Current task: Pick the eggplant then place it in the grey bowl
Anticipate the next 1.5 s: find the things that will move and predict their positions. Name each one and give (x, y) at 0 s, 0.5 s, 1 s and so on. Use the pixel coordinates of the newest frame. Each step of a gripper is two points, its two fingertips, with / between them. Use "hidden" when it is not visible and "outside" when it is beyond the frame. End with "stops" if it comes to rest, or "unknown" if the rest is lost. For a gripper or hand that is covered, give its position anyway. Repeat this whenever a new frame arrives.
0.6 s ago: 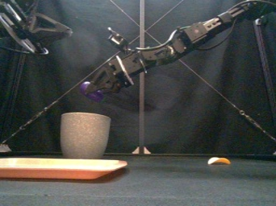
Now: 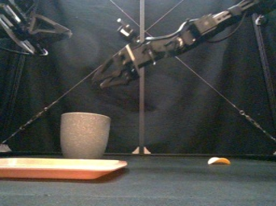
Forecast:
right gripper: (93, 82)/(101, 86) (155, 39)/(156, 52) (211, 22)/(204, 40) (223, 29)/(213, 46)

